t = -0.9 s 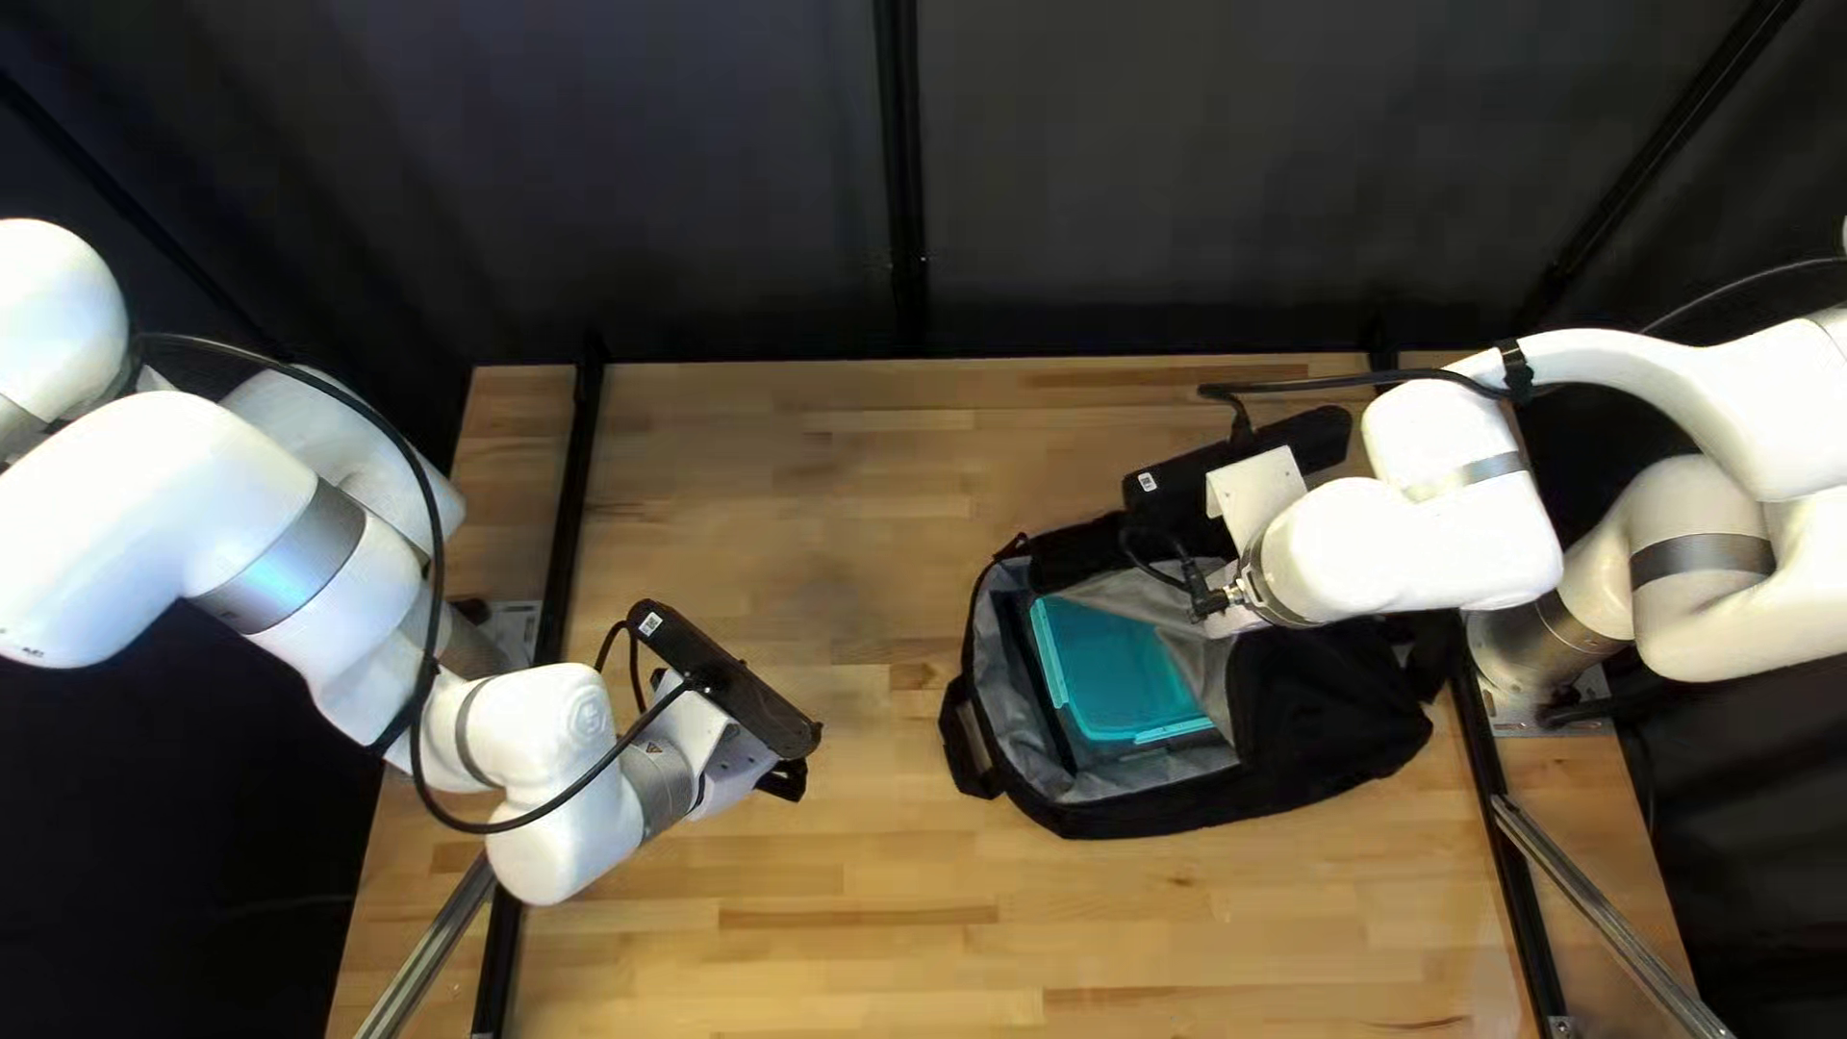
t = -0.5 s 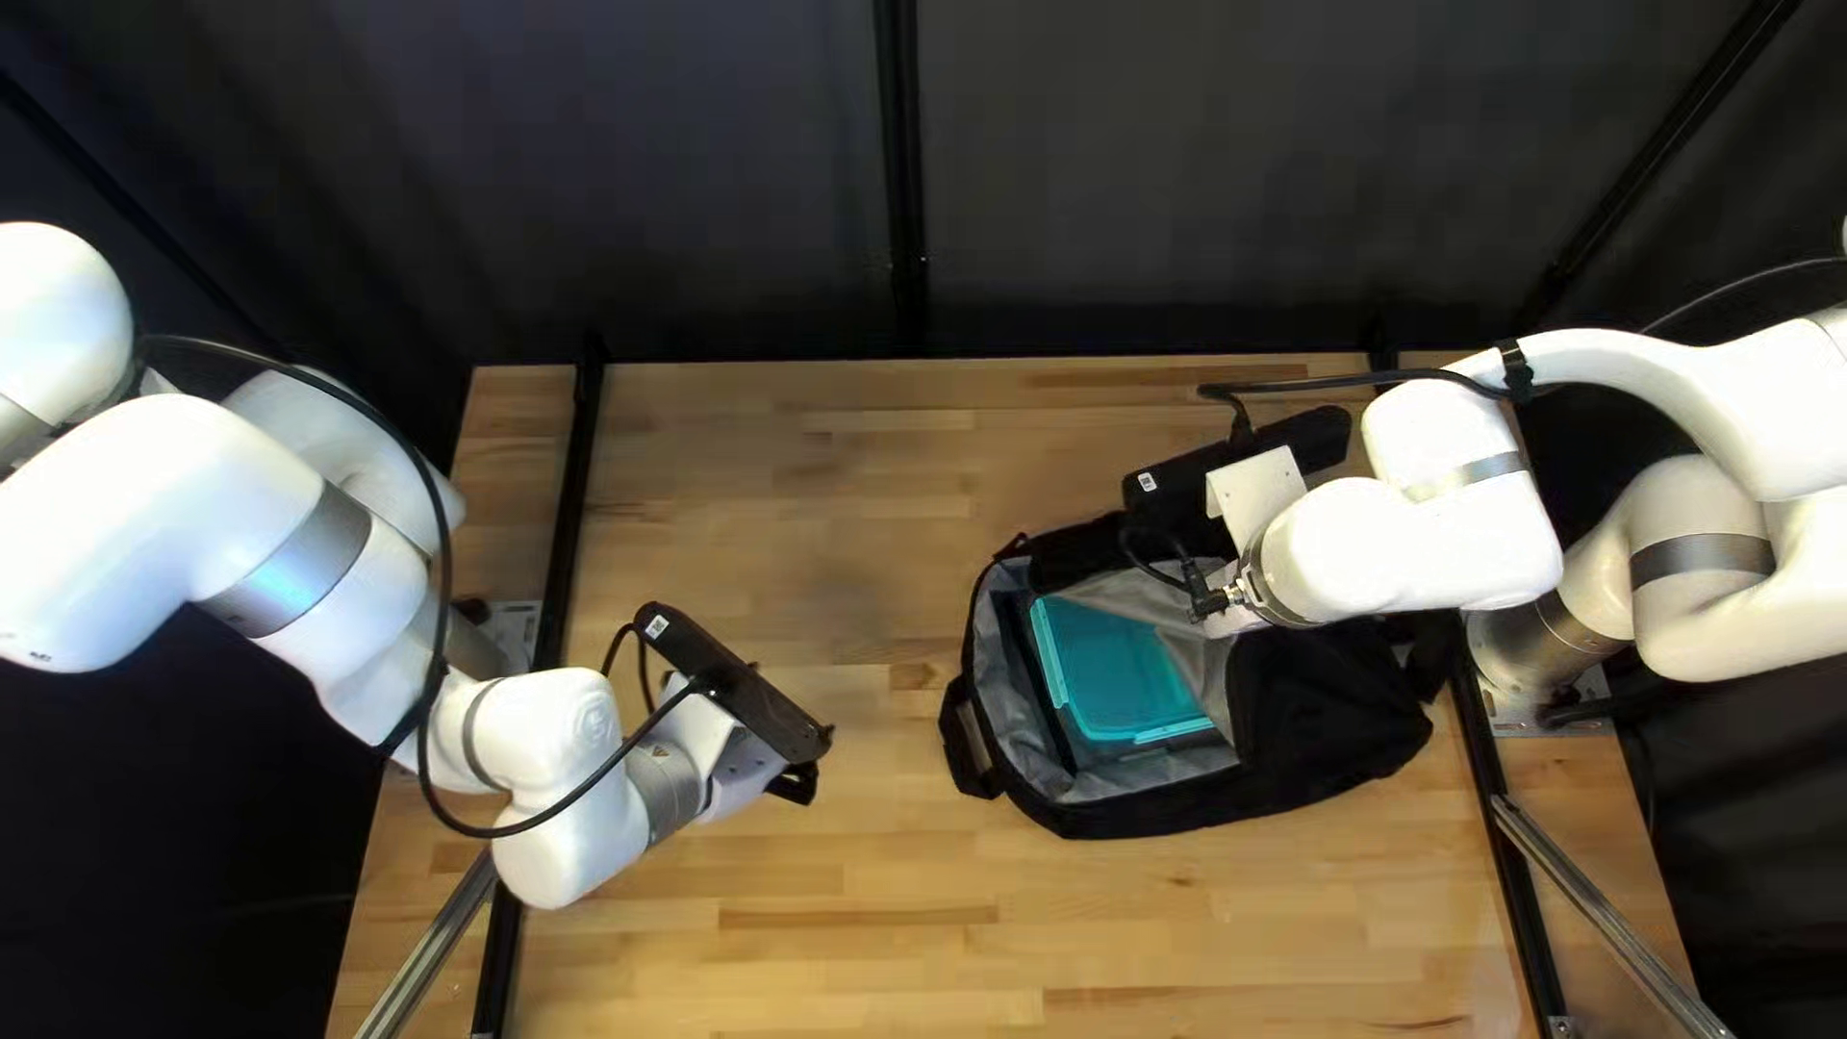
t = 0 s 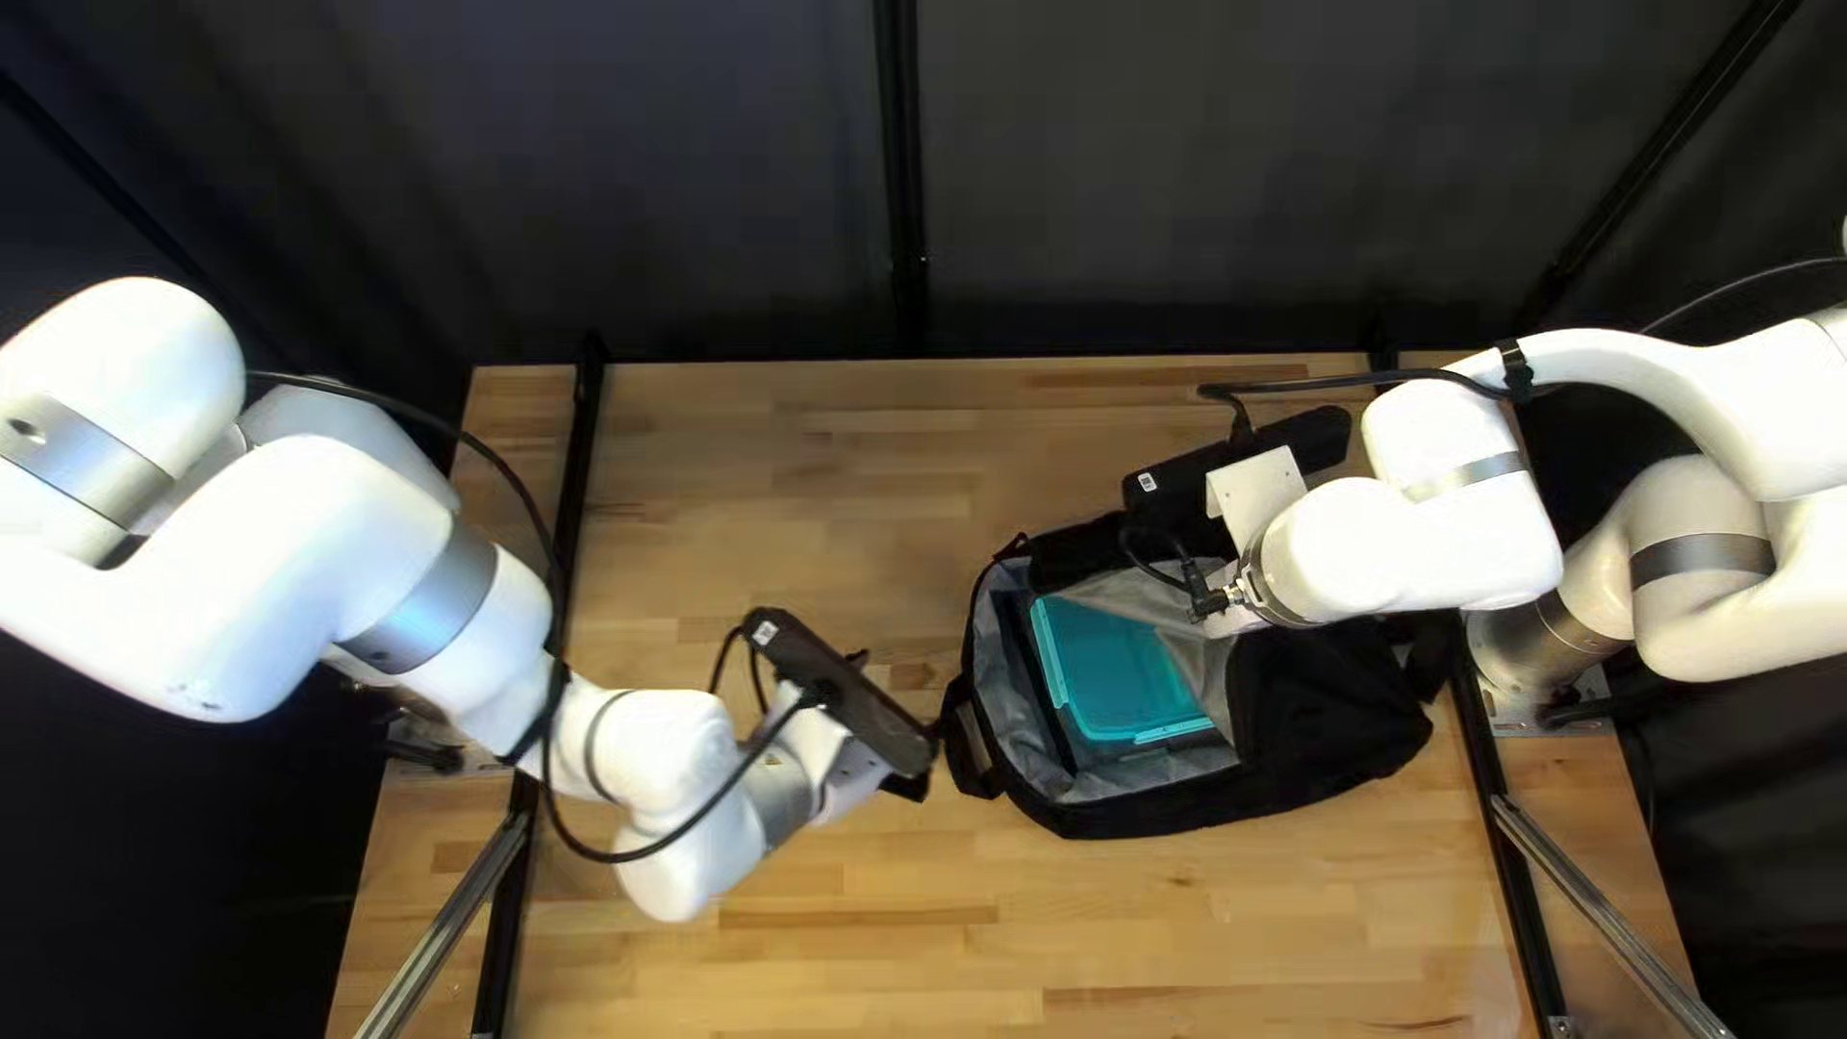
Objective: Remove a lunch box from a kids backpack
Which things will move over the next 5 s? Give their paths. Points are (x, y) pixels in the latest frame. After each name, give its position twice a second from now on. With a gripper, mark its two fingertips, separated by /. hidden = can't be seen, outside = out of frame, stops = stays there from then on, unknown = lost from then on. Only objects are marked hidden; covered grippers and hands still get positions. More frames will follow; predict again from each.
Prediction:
robot's left gripper: (849, 660)/(921, 721) (926, 667)/(1007, 721) (956, 669)/(1048, 703) (980, 659)/(1073, 682) (972, 665)/(1065, 682) (976, 664)/(1063, 657) (993, 661)/(1074, 644) (993, 661)/(1074, 644) (996, 641)/(1084, 632) stops

